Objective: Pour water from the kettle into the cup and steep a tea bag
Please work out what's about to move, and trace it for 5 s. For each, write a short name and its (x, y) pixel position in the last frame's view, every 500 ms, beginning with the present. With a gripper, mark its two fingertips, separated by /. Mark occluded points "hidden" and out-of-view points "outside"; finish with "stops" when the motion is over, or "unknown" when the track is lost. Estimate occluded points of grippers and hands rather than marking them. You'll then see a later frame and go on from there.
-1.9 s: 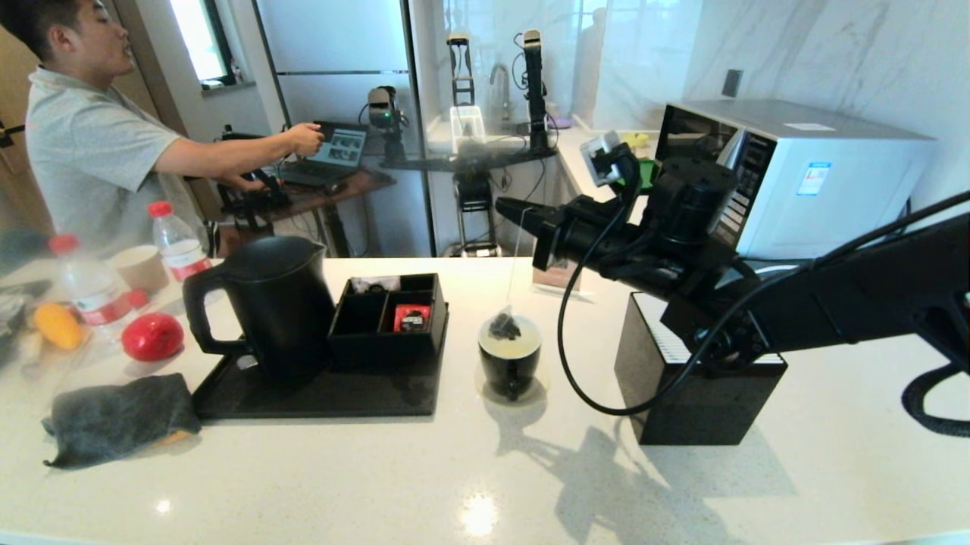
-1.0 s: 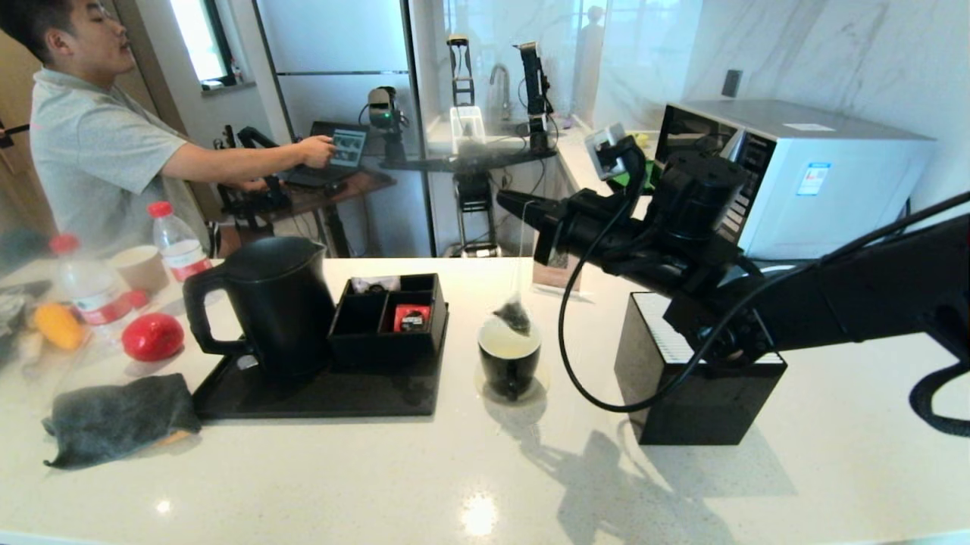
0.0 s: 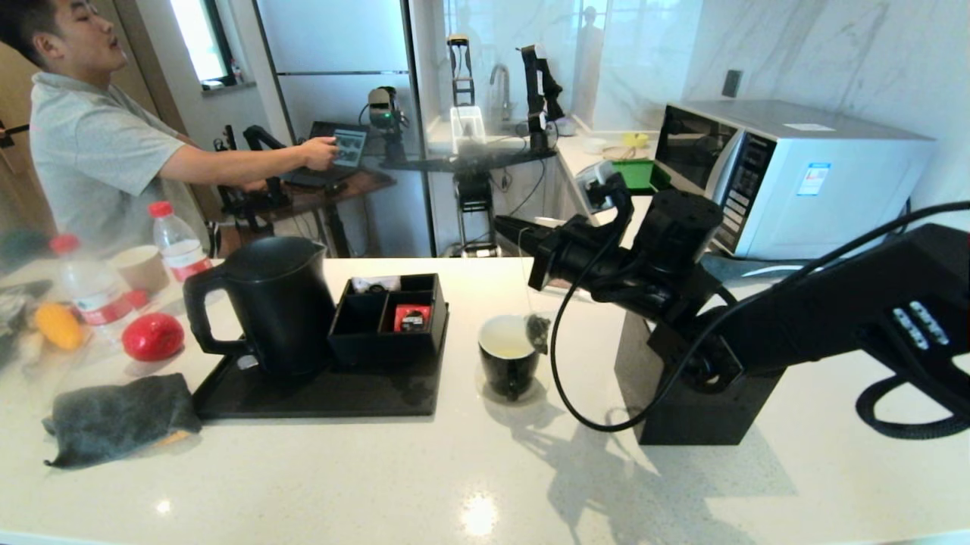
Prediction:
tea bag: (538, 332) (537, 333) (536, 335) (535, 336) (535, 336) (535, 336) (528, 327) (506, 318) (505, 330) (510, 348) (514, 344)
black box with white slotted lid: (697, 368) (697, 368) (697, 368) (697, 368) (697, 368) (697, 368) (697, 368) (697, 368) (706, 362) (716, 354) (714, 346)
robot's right gripper: (499, 210)/(500, 209) (500, 241)/(501, 240) (520, 208)/(521, 207) (517, 196)/(519, 196) (507, 216)/(508, 216) (500, 211)/(501, 210) (494, 202)/(495, 201) (488, 203)/(489, 203) (486, 245)/(487, 244) (494, 286)/(495, 285) (489, 262)/(490, 261)

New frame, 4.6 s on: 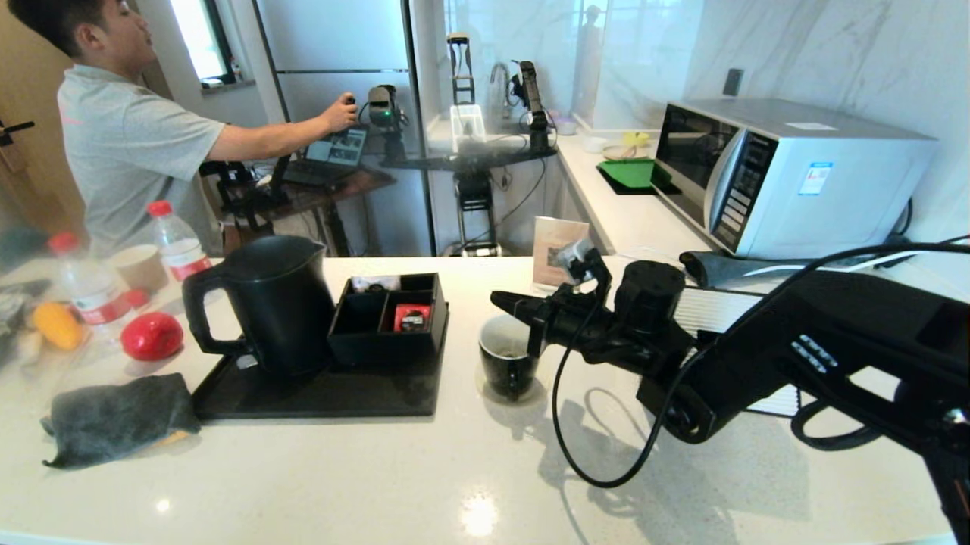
tea bag: (511, 351) (515, 343) (520, 334) (522, 330) (517, 339) (513, 349) (510, 336) (512, 315) (510, 330) hidden (517, 316)
black box with white slotted lid: (718, 353) (713, 344) (708, 336) stops
robot's right gripper: (494, 286)/(495, 286) (489, 254)/(490, 253) (508, 216)/(509, 216) (516, 215)/(517, 215) (514, 235)/(515, 235) (506, 264)/(507, 265) (504, 244)/(506, 245) (511, 193)/(513, 193) (508, 220)/(509, 220) (502, 281)/(504, 282) (507, 228)/(509, 228)

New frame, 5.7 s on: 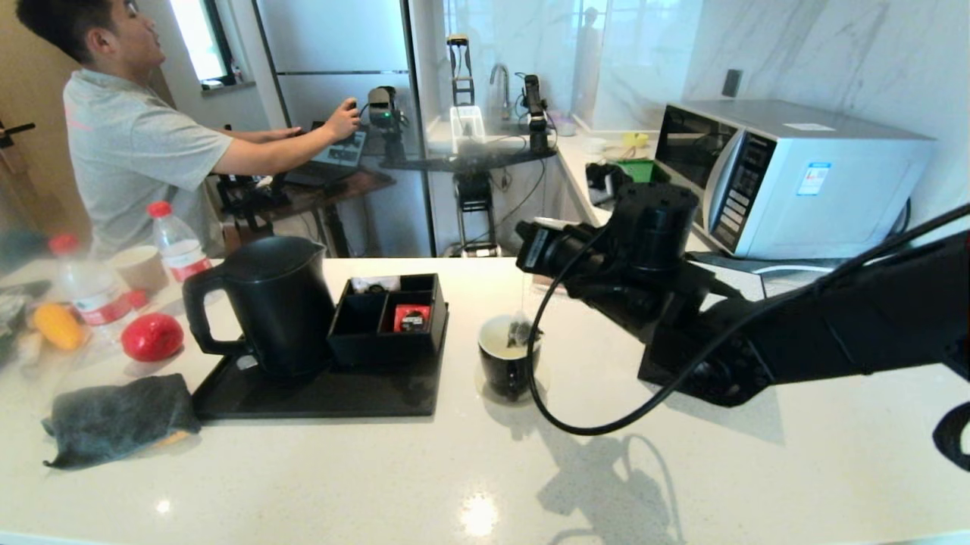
tea bag: (521, 332) (514, 354) (513, 338) (513, 321) (519, 323) (528, 324) (578, 301) (628, 279) (673, 260) (685, 267) (697, 274)
robot's right gripper: (520, 215)/(521, 215) (521, 280)/(522, 280) (509, 260)/(510, 260) (510, 188)/(511, 188) (519, 219)/(521, 219) (539, 206)/(541, 206) (614, 146)/(615, 147) (690, 122)/(692, 123) (718, 141)/(719, 142) (734, 159)/(735, 160) (749, 159)/(750, 160)

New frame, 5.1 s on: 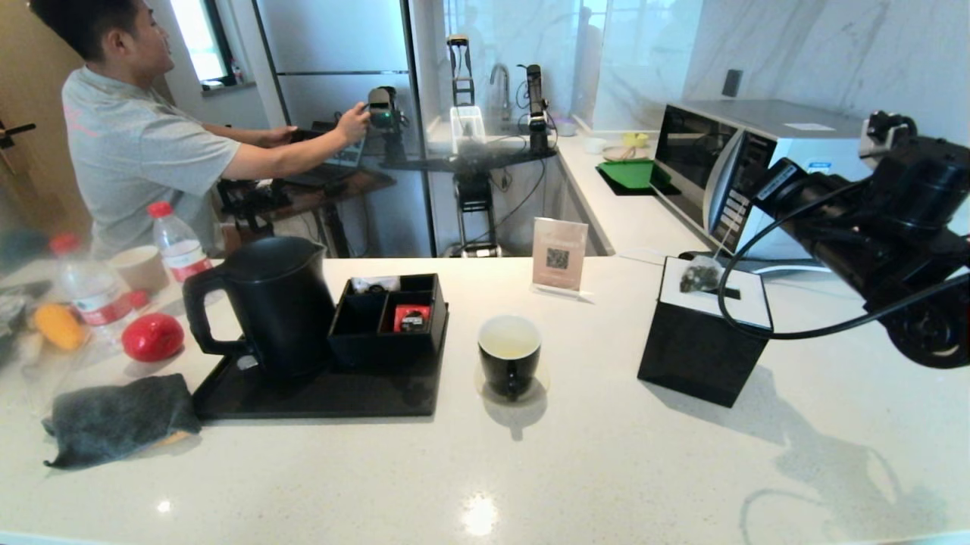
tea bag: (700, 276) (723, 277) (724, 281) (717, 285) stops
robot's right gripper: (756, 159)/(757, 160) (769, 159)/(771, 160) (754, 168)/(755, 169) (724, 205)/(725, 206) (714, 224)/(715, 224) (704, 218)/(728, 233) (718, 227)/(766, 244) (763, 229)/(828, 242) (767, 260)/(840, 269) (778, 266)/(852, 277) (786, 289)/(863, 301)

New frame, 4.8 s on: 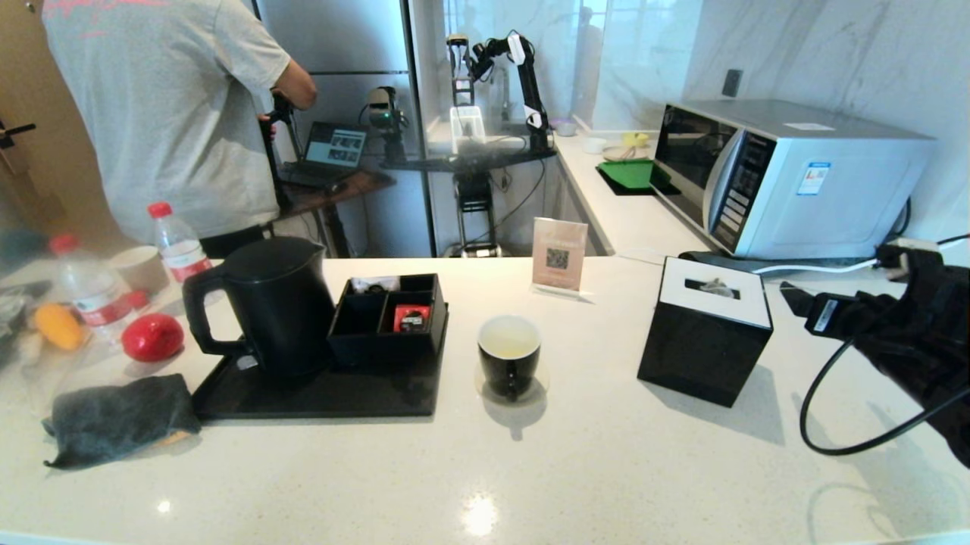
robot's right gripper: (785, 277)/(861, 289) (785, 300)/(862, 312) (774, 326)/(849, 335) (754, 333)/(823, 336) (748, 327)/(814, 327) (761, 310)/(828, 313) (806, 283)/(858, 287) (841, 262)/(842, 262) (856, 196)/(858, 197) (812, 143)/(813, 144) (727, 197)/(728, 199)

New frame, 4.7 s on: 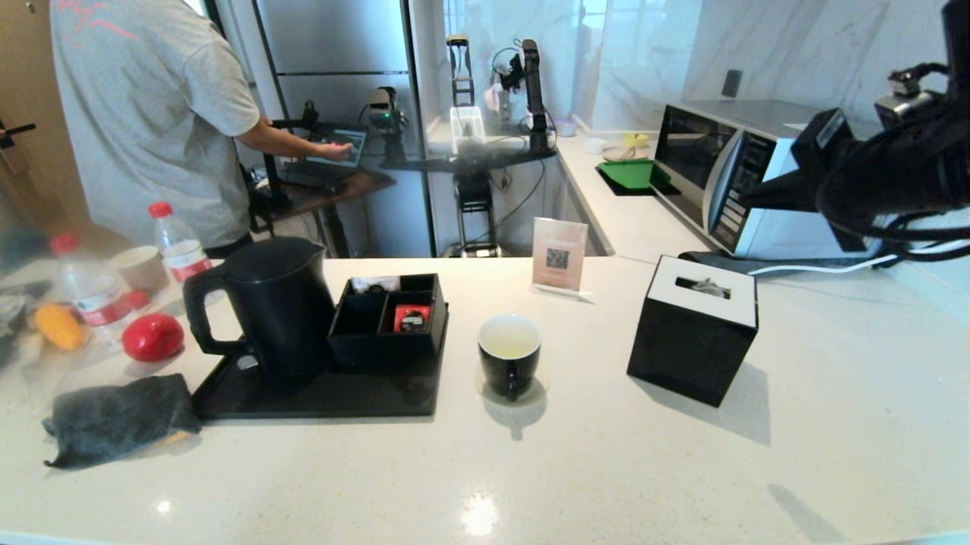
robot's right gripper: (745, 183)/(746, 185) (734, 217)/(735, 218) (740, 266)/(741, 267) (723, 271)/(724, 272) (709, 273)/(710, 274) (700, 271)/(701, 272) (707, 255)/(708, 256) (755, 222)/(757, 224) (908, 235)/(910, 236) outside outside

